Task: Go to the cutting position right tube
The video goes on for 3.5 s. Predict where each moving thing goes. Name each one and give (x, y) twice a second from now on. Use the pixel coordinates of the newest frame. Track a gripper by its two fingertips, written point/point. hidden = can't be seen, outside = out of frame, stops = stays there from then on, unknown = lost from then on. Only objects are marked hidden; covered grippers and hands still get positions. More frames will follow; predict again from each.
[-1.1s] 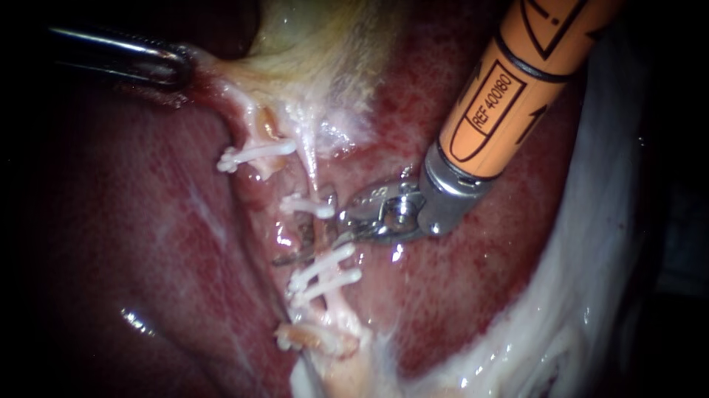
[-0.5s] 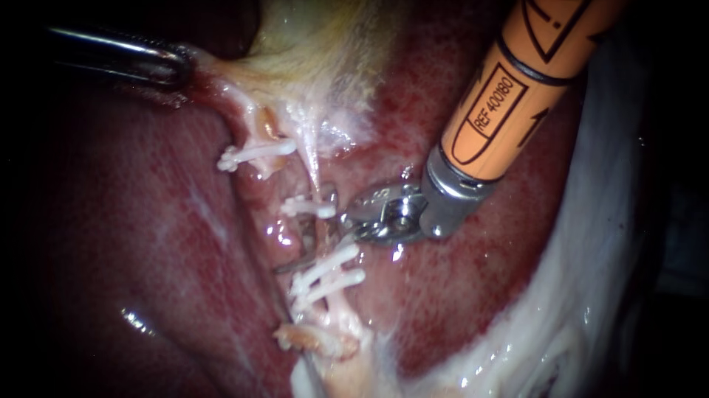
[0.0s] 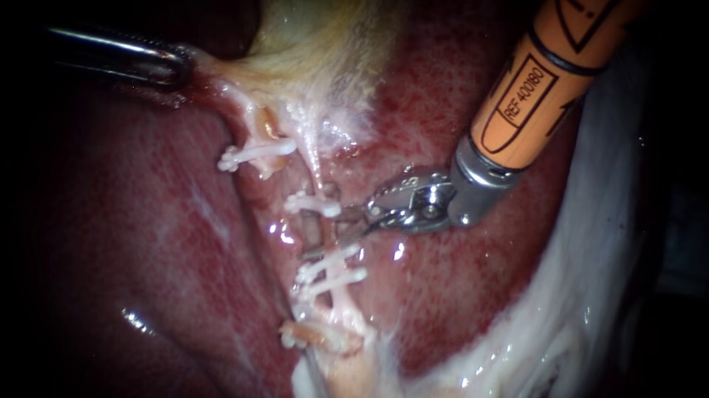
thin tube with white clips: (328, 234) (327, 234) (326, 234) (326, 234) (321, 235) (314, 237) (310, 237) (306, 237)
right gripper: (306, 219)/(301, 258) (316, 220)/(314, 260) (327, 222)/(326, 262) (328, 221)/(323, 262) (307, 230)/(305, 271) (275, 242)/(291, 281) (256, 236)/(271, 273) (243, 235)/(257, 270)

